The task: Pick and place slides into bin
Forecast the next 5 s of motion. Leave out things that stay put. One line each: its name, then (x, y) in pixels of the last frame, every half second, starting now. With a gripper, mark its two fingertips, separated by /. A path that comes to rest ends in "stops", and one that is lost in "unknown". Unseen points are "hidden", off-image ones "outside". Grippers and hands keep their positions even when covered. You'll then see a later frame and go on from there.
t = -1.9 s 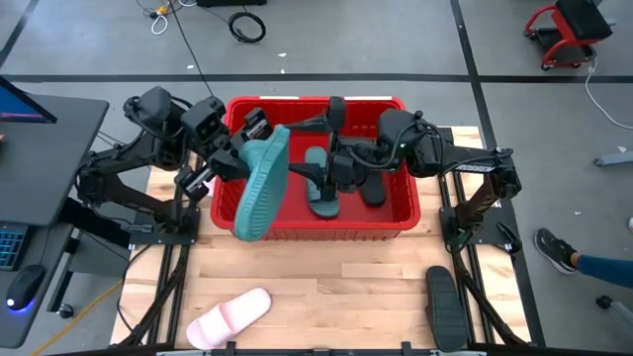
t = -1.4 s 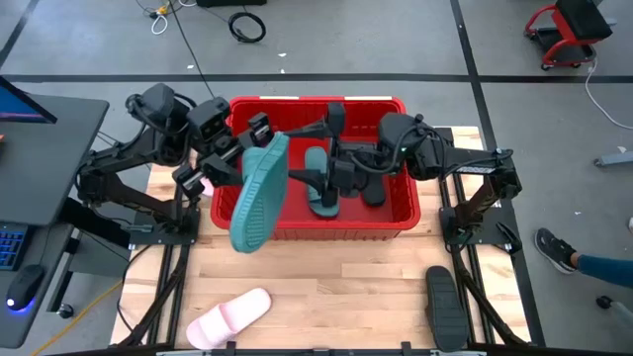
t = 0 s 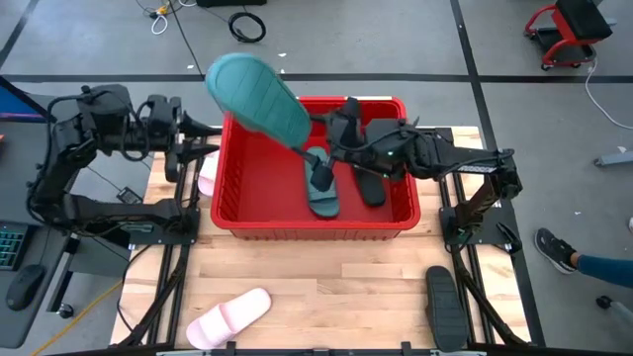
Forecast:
teal slide: (259, 100) (295, 113) (324, 174) (344, 185) (358, 186) (360, 186) (360, 186) (360, 186) (355, 184) (344, 173) (337, 164)
robot's left gripper: (219, 133)/(219, 147) (219, 136)/(219, 150) (218, 142)/(218, 156) (216, 144)/(216, 157) (236, 152)/(237, 162) (270, 148)/(271, 156) (268, 131)/(270, 137) (260, 117)/(262, 123) (258, 122)/(260, 127) stops
robot's right gripper: (293, 144)/(307, 115) (314, 152)/(333, 136) (325, 178)/(344, 174) (317, 189)/(334, 183) (338, 181)/(359, 174) (353, 184)/(374, 175) (361, 191)/(377, 183) (355, 196)/(369, 190) (357, 187)/(362, 186) (350, 160)/(355, 159) (343, 165)/(348, 162)

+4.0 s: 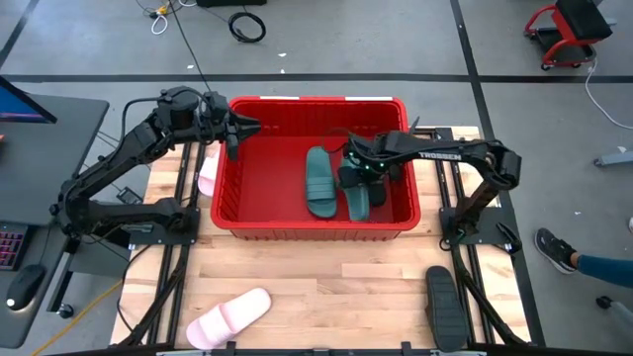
teal slide: (355, 184) (344, 173) (337, 164) (342, 164) (339, 165) (335, 168) (331, 173) (326, 174) stops
robot's left gripper: (258, 122)/(260, 127) (259, 122)/(260, 126) (258, 125)/(260, 128) (259, 124)/(260, 126) (259, 124)/(260, 126) (259, 124)/(260, 126) (259, 125)/(259, 126) (259, 125)/(259, 127) (270, 136)/(271, 137) (285, 146)/(286, 148) (295, 153)/(296, 155)
robot's right gripper: (356, 185)/(360, 184) (348, 160)/(354, 159) (343, 165)/(348, 163) (344, 163)/(349, 160) (337, 164)/(342, 161) (336, 170)/(341, 168) (329, 178)/(342, 173) (310, 171)/(324, 169) (302, 172)/(317, 170) (303, 165)/(322, 160) (306, 173)/(323, 167)

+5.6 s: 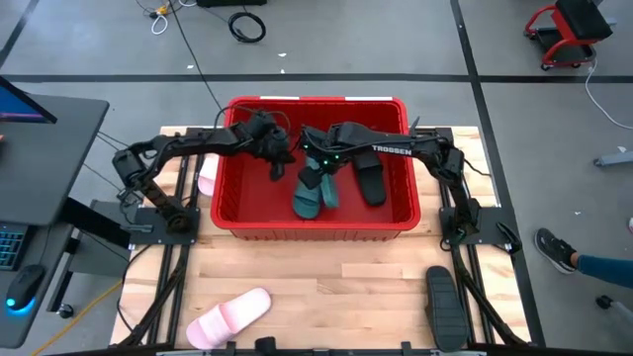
robot's left gripper: (296, 160)/(296, 160) (307, 161)/(307, 162) (316, 152)/(316, 153) (310, 154)/(310, 154) (312, 165)/(312, 165) (306, 164)/(306, 165) (308, 166)/(308, 167) (305, 168)/(305, 168) (299, 164)/(299, 165) (307, 158)/(307, 159) (297, 161)/(297, 161)
robot's right gripper: (311, 181)/(326, 171) (303, 188)/(315, 176) (303, 184)/(315, 172) (331, 180)/(344, 166) (333, 192)/(344, 177) (336, 177)/(343, 161) (339, 194)/(346, 178) (331, 176)/(336, 159) (338, 179)/(337, 161) (329, 191)/(330, 173) (337, 187)/(345, 172)

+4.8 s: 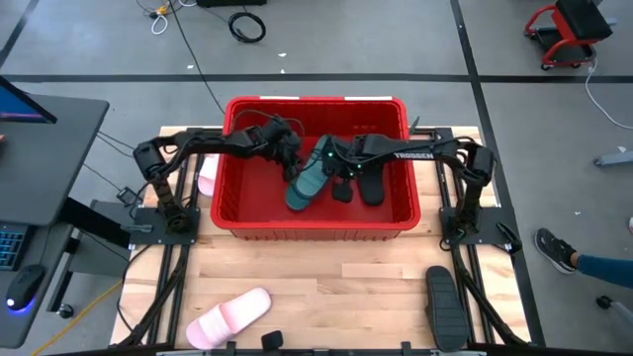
teal slide: (310, 179) (310, 180) (316, 181) (319, 182) stops
robot's left gripper: (302, 160)/(303, 161) (291, 170)/(291, 170) (304, 185)/(305, 186) (297, 181)/(297, 182) (298, 154)/(298, 154) (310, 154)/(310, 154) (311, 156)/(311, 156) (296, 149)/(296, 149) (280, 144)/(280, 146) (274, 150)/(274, 150) (286, 152)/(286, 153)
robot's right gripper: (333, 189)/(337, 172) (334, 185)/(342, 171) (332, 172)/(337, 157) (346, 183)/(349, 168) (338, 184)/(340, 169) (335, 182)/(337, 167) (339, 181)/(341, 165) (345, 177)/(345, 161) (333, 176)/(333, 160) (348, 175)/(349, 159) (348, 170)/(358, 153)

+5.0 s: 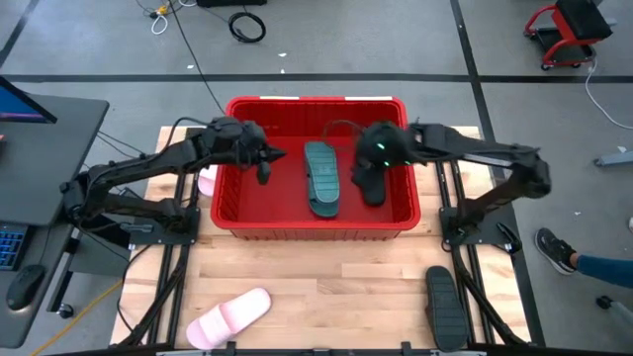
black slide: (446, 309) (446, 309) (446, 309) (446, 309) (446, 309) (449, 308) (455, 306) (448, 300) (401, 274) (361, 244) (347, 205)
robot's left gripper: (286, 152)/(286, 153) (287, 169)/(287, 172) (284, 199)/(283, 203) (282, 209)/(281, 214) (282, 209)/(281, 215) (281, 211)/(279, 216) (280, 212)/(279, 217) (278, 212)/(277, 216) (273, 202)/(272, 206) (273, 191)/(273, 194) (260, 189)/(260, 192)
robot's right gripper: (348, 170)/(358, 153) (356, 229)/(368, 211) (397, 329)/(417, 315) outside/(454, 344) (429, 351)/(451, 342) (433, 346)/(451, 337) (451, 330)/(468, 323) (459, 331)/(463, 329) (447, 327)/(451, 324) (364, 268)/(367, 265) (300, 226)/(302, 223)

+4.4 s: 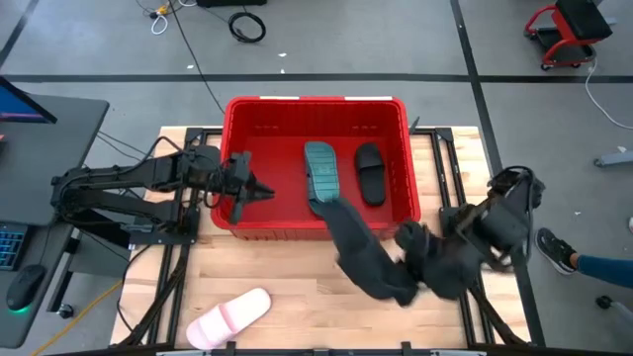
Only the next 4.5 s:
black slide: (364, 252) (350, 213) (336, 174) (343, 151) (374, 159) (384, 166) (383, 163) (378, 164) (370, 164) (359, 167)
robot's left gripper: (273, 193)/(273, 196) (266, 191)/(266, 194) (243, 171)/(243, 173) (241, 172)/(241, 173) (241, 172)/(241, 173) (242, 170)/(242, 171) (242, 171)/(242, 171) (241, 173)/(241, 174) (241, 173)/(241, 174) (242, 150)/(242, 151)
robot's right gripper: (384, 281)/(386, 278) (309, 227)/(311, 224) (337, 191)/(341, 189) (352, 185)/(356, 183) (393, 185)/(397, 184) (397, 187)/(400, 186) (390, 183)/(397, 179) (387, 185)/(395, 177) (385, 184)/(391, 176) (370, 187)/(374, 177)

